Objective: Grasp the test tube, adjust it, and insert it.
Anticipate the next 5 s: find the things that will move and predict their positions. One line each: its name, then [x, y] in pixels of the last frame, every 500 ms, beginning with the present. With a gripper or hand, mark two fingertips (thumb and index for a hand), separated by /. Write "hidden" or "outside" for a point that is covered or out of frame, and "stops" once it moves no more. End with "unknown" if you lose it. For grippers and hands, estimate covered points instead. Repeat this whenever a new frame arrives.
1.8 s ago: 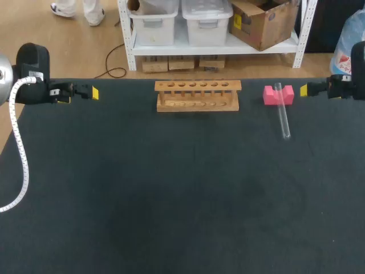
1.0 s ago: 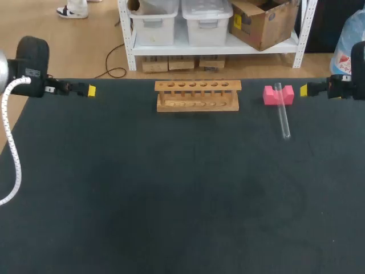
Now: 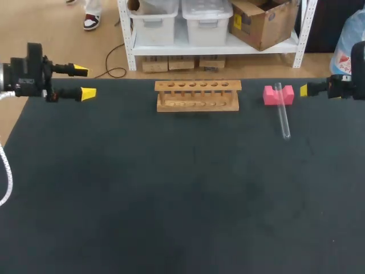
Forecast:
robot's left gripper: [87, 73]/[94, 91] [105, 75]/[108, 93] [108, 74]/[110, 92] stops
robot's right gripper: [302, 93]/[328, 94] [302, 93]/[328, 94] [302, 93]/[328, 94] [313, 90]/[341, 89] [298, 92]/[328, 89] [280, 93]/[311, 88] [276, 105]/[308, 100] [270, 111]/[300, 106] [272, 114]/[296, 109] [276, 115]/[287, 113] [277, 114]/[287, 112]

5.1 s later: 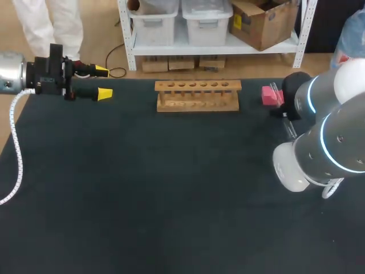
clear glass test tube: [283, 111] [283, 104] [278, 97] [254, 87] [231, 84] [222, 85] [219, 87] [217, 91] [216, 95] [216, 98] [216, 92]
robot's right gripper: [279, 114]/[286, 112] [282, 111]/[289, 110] [275, 100]/[282, 99] [248, 89]/[255, 89] [225, 86]/[232, 86] [217, 90]/[225, 90] [215, 95]/[222, 95] [214, 98]/[221, 98] [213, 100]/[219, 100] [213, 102]/[220, 103] [213, 97]/[220, 97]

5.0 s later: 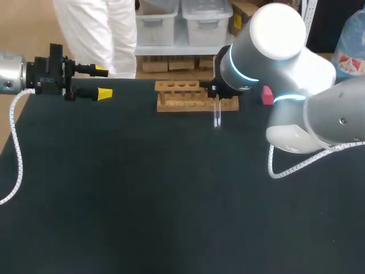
clear glass test tube: [216, 92] [221, 85] [225, 84] [229, 82] [230, 84] [230, 85] [231, 85] [231, 85] [227, 89] [216, 95] [212, 93]
human hand: outside outside outside [228, 70]/[229, 106] [229, 69]/[232, 107] [228, 70]/[234, 106] [229, 66]/[230, 105] [214, 56]/[211, 64] [267, 17]/[262, 17] outside outside
robot's right gripper: [213, 97]/[220, 97] [218, 89]/[226, 90] [224, 88]/[232, 88] [226, 88]/[234, 88] [226, 88]/[234, 88] [226, 88]/[234, 88] [226, 88]/[234, 88] [226, 88]/[234, 88] [222, 93]/[230, 93] [212, 98]/[220, 98] [209, 97]/[216, 96]

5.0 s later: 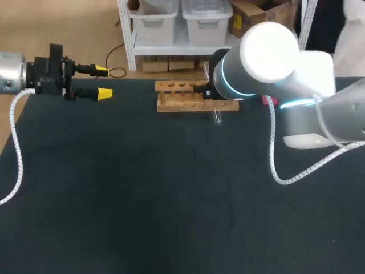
clear glass test tube: [212, 93] [213, 94] [212, 92] [212, 94] [210, 92] [216, 81] [223, 69] [229, 52] [233, 42] stops
robot's right gripper: [209, 97]/[216, 96] [209, 97]/[216, 97] [209, 97]/[215, 97] [208, 99]/[214, 99] [207, 98]/[214, 98] [206, 91]/[213, 91] [219, 73]/[227, 73] [226, 52]/[234, 52] [229, 47]/[236, 46] [229, 45]/[237, 44] [229, 44]/[237, 43]

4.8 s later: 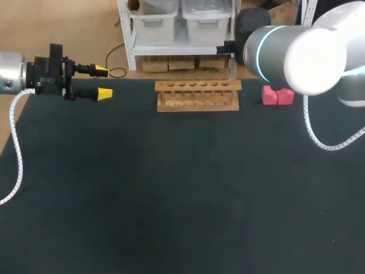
clear glass test tube: [234, 40] [229, 40] [224, 41] [220, 44] [219, 49] [218, 53] [217, 56] [216, 60] [216, 65] [215, 68] [213, 70]
robot's right gripper: [229, 45]/[237, 44] [223, 43]/[230, 43] [218, 45]/[225, 45] [216, 47]/[223, 47] [215, 51]/[223, 51] [215, 53]/[222, 53] [214, 56]/[221, 56] [212, 63]/[219, 63] [211, 68]/[218, 68] [210, 72]/[217, 72] [209, 74]/[216, 74]

